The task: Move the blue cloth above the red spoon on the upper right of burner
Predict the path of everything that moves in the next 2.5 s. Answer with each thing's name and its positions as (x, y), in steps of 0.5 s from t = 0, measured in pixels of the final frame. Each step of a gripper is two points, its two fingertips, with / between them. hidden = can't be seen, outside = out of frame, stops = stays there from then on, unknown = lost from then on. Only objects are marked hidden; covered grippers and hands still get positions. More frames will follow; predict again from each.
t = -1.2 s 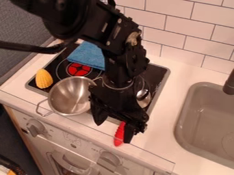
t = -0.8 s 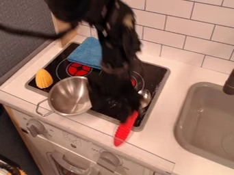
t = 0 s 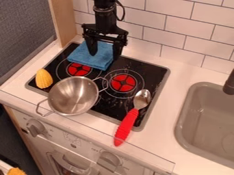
blue cloth: (94, 54) (94, 54) (95, 54) (104, 58) (127, 65) (149, 72)
black robot gripper: (93, 55)/(116, 60) (83, 51)/(104, 55) (82, 57)/(103, 62) (91, 61)/(112, 66) (112, 64)/(134, 71) (133, 66)/(156, 75)

